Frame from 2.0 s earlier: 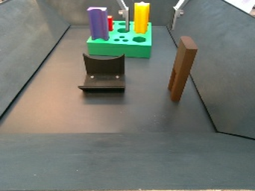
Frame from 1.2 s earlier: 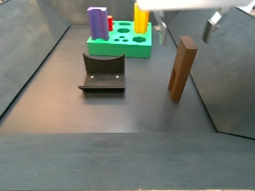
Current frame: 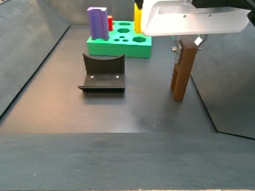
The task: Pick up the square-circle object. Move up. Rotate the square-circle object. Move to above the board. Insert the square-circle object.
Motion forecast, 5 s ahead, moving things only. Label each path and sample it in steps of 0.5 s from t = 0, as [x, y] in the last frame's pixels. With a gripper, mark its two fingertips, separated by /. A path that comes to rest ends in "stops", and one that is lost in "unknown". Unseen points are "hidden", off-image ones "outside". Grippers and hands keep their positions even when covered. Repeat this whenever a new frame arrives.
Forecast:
brown square-circle peg: [183, 68] [180, 64] [180, 42] [170, 15] [166, 26] [162, 48] [161, 56] stops
gripper: [175, 61]/[190, 60] [172, 57]/[187, 56] [176, 36]/[193, 35] [159, 2]/[176, 2] [157, 18]/[173, 18] [154, 42]/[168, 42] [144, 43]/[175, 43] [147, 18]/[182, 19] [148, 17]/[183, 22] [151, 16]/[182, 24] [154, 15]/[178, 25]

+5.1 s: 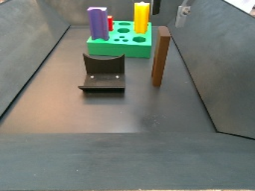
brown square-circle peg: [161, 56] [161, 56] [161, 56] [161, 57] [159, 43] [157, 21] [156, 4] hidden hidden hidden hidden
gripper: [155, 15]/[177, 26] [160, 14]/[172, 26] [162, 21]/[169, 34] [159, 40]/[165, 55] [157, 35]/[160, 41] [156, 8]/[161, 14] outside outside outside outside outside

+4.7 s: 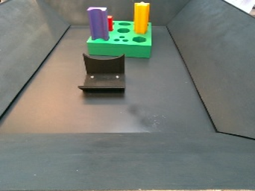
brown square-circle peg: hidden hidden hidden hidden [143, 0] [144, 1] [145, 3] [143, 4] [142, 4] [142, 5] [142, 9]

